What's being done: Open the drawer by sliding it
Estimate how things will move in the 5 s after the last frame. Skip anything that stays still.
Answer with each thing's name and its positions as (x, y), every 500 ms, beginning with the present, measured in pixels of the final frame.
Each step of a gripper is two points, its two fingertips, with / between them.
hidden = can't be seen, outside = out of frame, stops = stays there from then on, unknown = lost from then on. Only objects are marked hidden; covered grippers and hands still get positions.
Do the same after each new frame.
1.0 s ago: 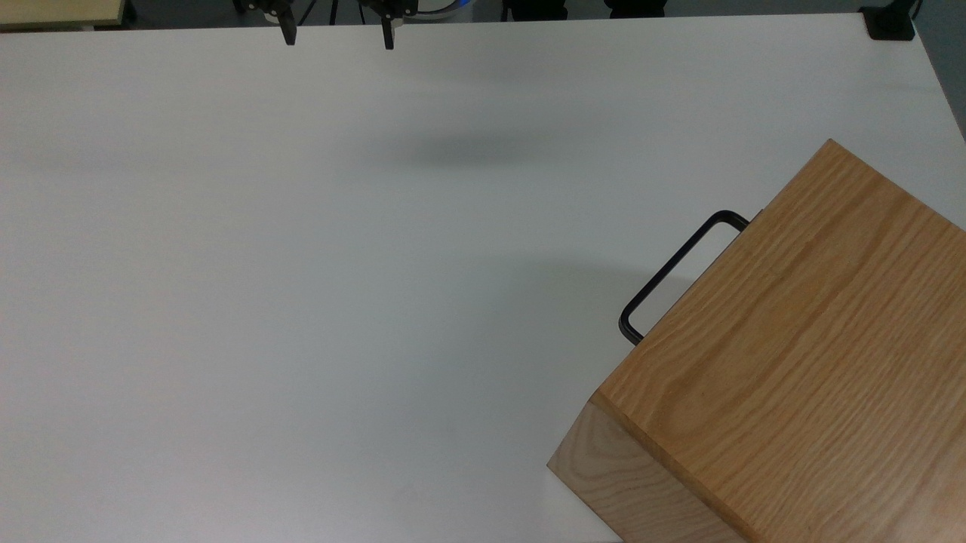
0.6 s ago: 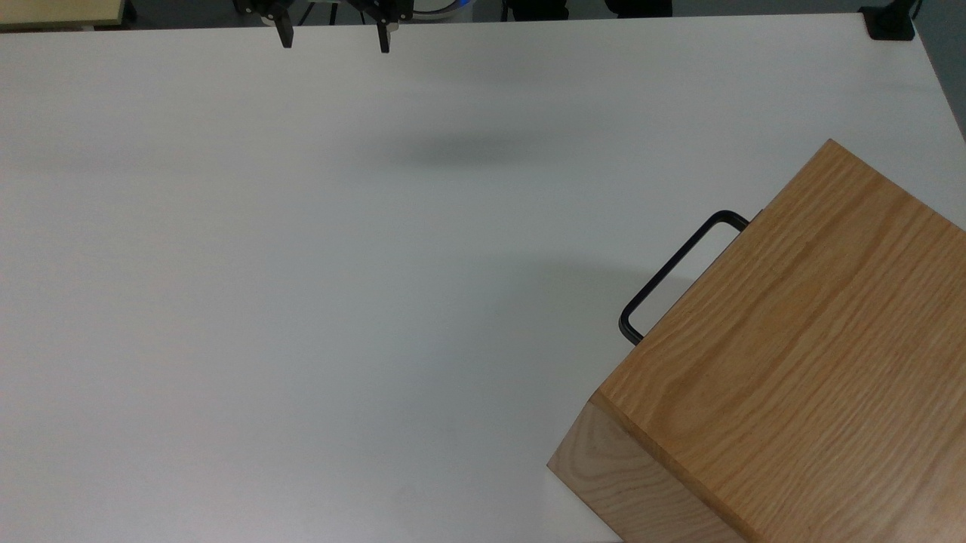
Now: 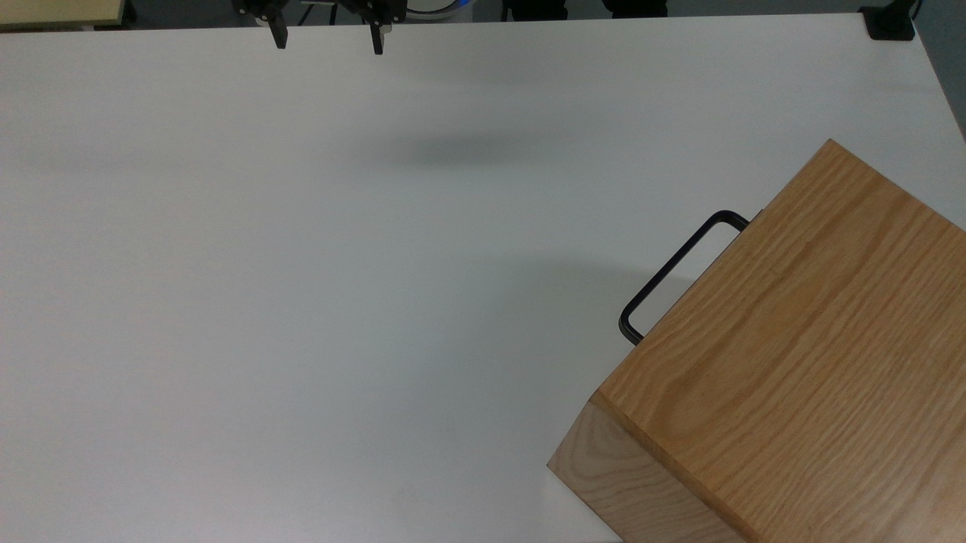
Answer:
wooden drawer with black handle: (791, 362) (791, 362) (791, 362) (791, 362) (791, 362) (791, 362) (791, 362) (788, 359) (760, 338) (709, 297) (659, 259)
gripper: (289, 46)/(377, 51) (331, 85)/(415, 101) (471, 184)/(544, 208) (572, 234)/(632, 255) (648, 260)/(701, 271) (651, 274)/(688, 282) (664, 275)/(688, 281) (674, 274)/(687, 277) (651, 255)/(663, 257) (601, 218)/(611, 221) (553, 184)/(562, 187)

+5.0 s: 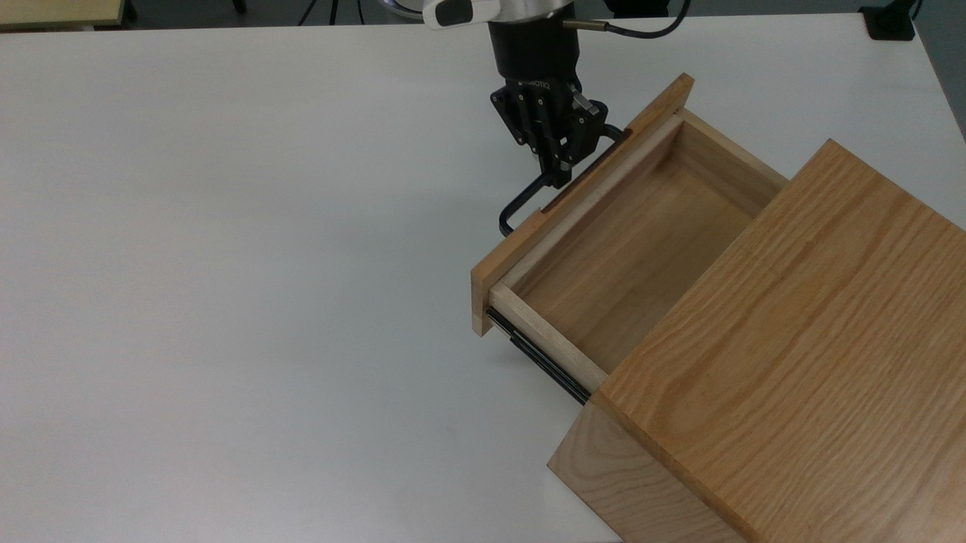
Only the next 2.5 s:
wooden drawer with black handle: (661, 261) (634, 240) (617, 228) stops
gripper: (556, 186)/(564, 189) (528, 175)/(537, 178) (474, 149)/(515, 171) (430, 69)/(493, 97) outside/(395, 3) outside/(407, 2)

